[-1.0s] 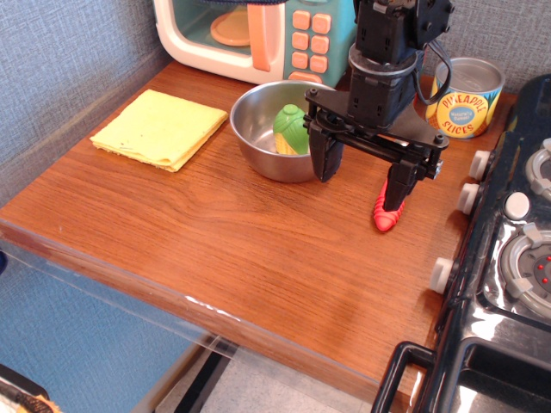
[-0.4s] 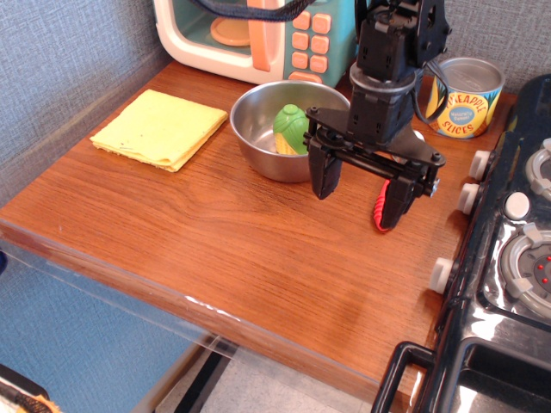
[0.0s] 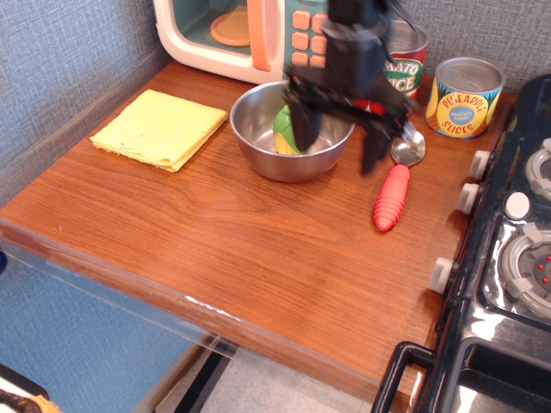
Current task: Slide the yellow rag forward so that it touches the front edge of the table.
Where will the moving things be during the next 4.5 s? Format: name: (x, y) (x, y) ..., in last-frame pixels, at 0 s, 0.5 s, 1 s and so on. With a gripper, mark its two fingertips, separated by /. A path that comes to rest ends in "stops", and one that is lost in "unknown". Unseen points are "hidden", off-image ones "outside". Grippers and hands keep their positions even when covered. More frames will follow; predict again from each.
folded yellow rag: (159, 129) (159, 129) (159, 129) (159, 129) (160, 129) (159, 136) (155, 168) (131, 199) (124, 202) (124, 202)
black robot gripper: (302, 151)/(367, 172) (200, 70)/(259, 79) (139, 75)/(187, 89) (130, 100)/(172, 114) (139, 124)/(177, 140) (138, 131)/(176, 147) (132, 161)/(170, 179) (106, 186)/(145, 205) (101, 163)/(145, 182) (113, 140)/(160, 159)

